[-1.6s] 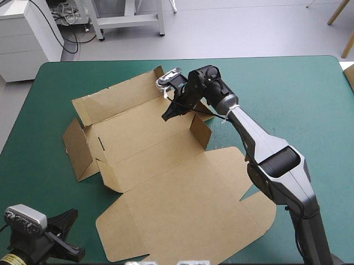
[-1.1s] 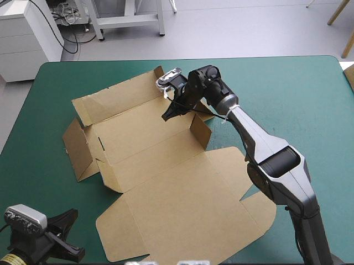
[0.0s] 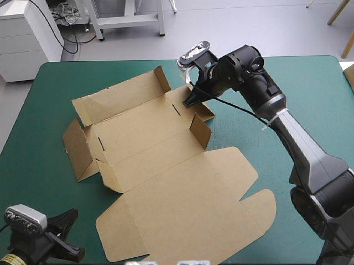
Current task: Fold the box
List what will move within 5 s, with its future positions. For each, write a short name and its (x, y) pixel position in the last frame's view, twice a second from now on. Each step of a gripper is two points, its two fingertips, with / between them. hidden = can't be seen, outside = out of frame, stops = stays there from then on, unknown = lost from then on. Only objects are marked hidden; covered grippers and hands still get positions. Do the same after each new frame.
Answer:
brown cardboard box: (168, 170) (168, 170) (168, 170) (168, 170) (169, 170) (174, 169) (186, 173) (194, 181) (185, 187) stops
left gripper: (73, 209)/(76, 211) (73, 209)/(76, 211) (73, 209)/(76, 211) (73, 209)/(76, 211) (73, 209)/(76, 211) (73, 209)/(76, 211) (73, 209)/(76, 211) (73, 209)/(76, 211) (76, 203)/(79, 205) (76, 206)/(79, 208) (75, 208)/(78, 210)
right gripper: (189, 86)/(198, 79) (191, 100)/(201, 92) (192, 114)/(204, 105) (194, 126)/(206, 118) (198, 132)/(205, 128) (201, 129)/(203, 128) (204, 126)/(206, 124) (206, 125)/(207, 122) (191, 129)/(191, 126) (191, 133)/(192, 126) (189, 122)/(192, 113)

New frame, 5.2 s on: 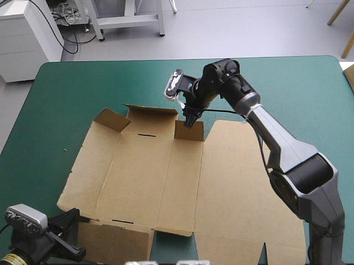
brown cardboard box: (186, 187) (186, 187) (186, 187) (186, 187) (186, 187) (186, 187) (186, 187) (186, 187) (186, 187) (185, 187) (178, 186)
left gripper: (75, 209)/(78, 211) (75, 209)/(78, 211) (73, 208)/(80, 211) (70, 208)/(82, 212) (67, 206)/(85, 213) (62, 196)/(83, 202) (61, 183)/(83, 188) (82, 157)/(96, 166) (88, 144)/(97, 157) (79, 149)/(76, 161) (77, 157)/(74, 166)
right gripper: (188, 114)/(192, 103) (231, 98)/(242, 87) (246, 133)/(255, 125) (261, 170)/(267, 164) (274, 202)/(277, 199) stops

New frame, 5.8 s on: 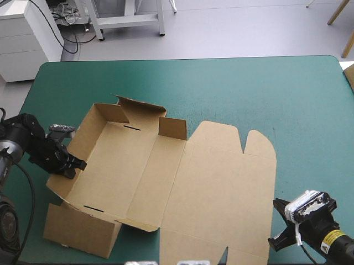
brown cardboard box: (166, 184) (181, 184) (195, 184) (202, 186) (204, 188) (206, 191) stops
left gripper: (75, 171)/(72, 174) (110, 147)/(109, 150) (146, 123)/(146, 126) (162, 116)/(162, 119) (163, 122)/(163, 124) (164, 127)/(164, 130) stops
right gripper: (274, 201)/(277, 198) (274, 201)/(277, 198) (274, 201)/(277, 198) (273, 201)/(278, 197) (271, 202)/(279, 196) (269, 202)/(279, 195) (269, 200)/(283, 191) (271, 191)/(290, 181) (279, 149)/(303, 139) (269, 94)/(292, 86) (258, 88)/(275, 81)

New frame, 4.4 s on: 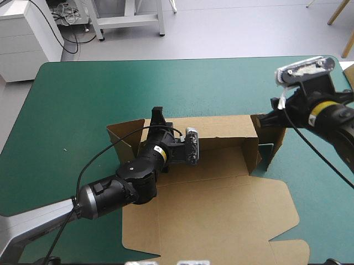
right gripper: (273, 101)/(298, 93) (258, 87)/(276, 79) (257, 99)/(272, 92) (257, 111)/(272, 104) (256, 122)/(271, 115) (255, 138)/(269, 127) (251, 145)/(265, 134) (247, 152)/(260, 140) (244, 157)/(257, 145) (240, 155)/(255, 144) (243, 145)/(256, 137)

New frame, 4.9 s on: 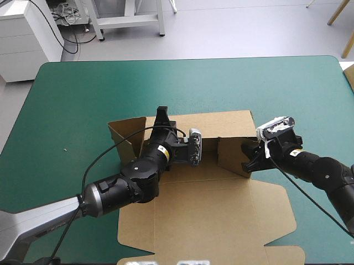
brown cardboard box: (201, 190) (201, 190) (200, 192) (202, 189) (204, 185) (204, 181) (206, 176) (208, 176) (209, 177) stops
left gripper: (168, 127)/(168, 130) (169, 127)/(169, 130) (183, 131)/(185, 148) (184, 117)/(189, 140) (181, 98)/(190, 125) (123, 76)/(136, 93) (93, 92)/(108, 101) (91, 148)/(98, 152) (80, 184)/(83, 186) (75, 189)/(78, 191) (72, 193)/(76, 194)
right gripper: (242, 145)/(256, 137) (245, 144)/(258, 137) (243, 142)/(249, 139) (242, 137)/(246, 134) (241, 130)/(245, 128) (240, 121)/(244, 120) (235, 114)/(239, 112) (234, 114)/(239, 112) (235, 116)/(241, 114) (236, 113)/(248, 109) (248, 100)/(263, 96)

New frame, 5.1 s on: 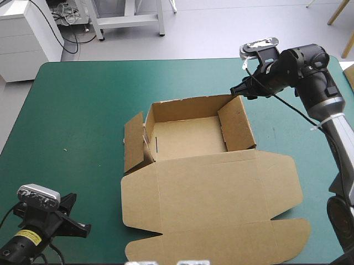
brown cardboard box: (208, 179) (208, 179) (208, 179) (214, 166) (219, 157) (222, 158) (224, 158) (224, 158) (222, 156) (217, 152) (212, 147)
left gripper: (72, 193)/(75, 195) (74, 195)/(78, 197) (76, 196)/(80, 198) (75, 196)/(85, 199) (73, 195)/(91, 201) (70, 187)/(96, 193) (75, 161)/(98, 167) (93, 136)/(108, 146) (106, 130)/(115, 140) (114, 125)/(121, 134) (116, 123)/(124, 132)
right gripper: (250, 98)/(265, 94) (247, 122)/(262, 118) (240, 135)/(249, 133) (254, 119)/(260, 117) (267, 104)/(271, 102) (272, 102)/(276, 100) (273, 102)/(277, 101) (273, 102)/(277, 100) (271, 100)/(276, 99) (266, 97)/(270, 96) (259, 94)/(264, 93)

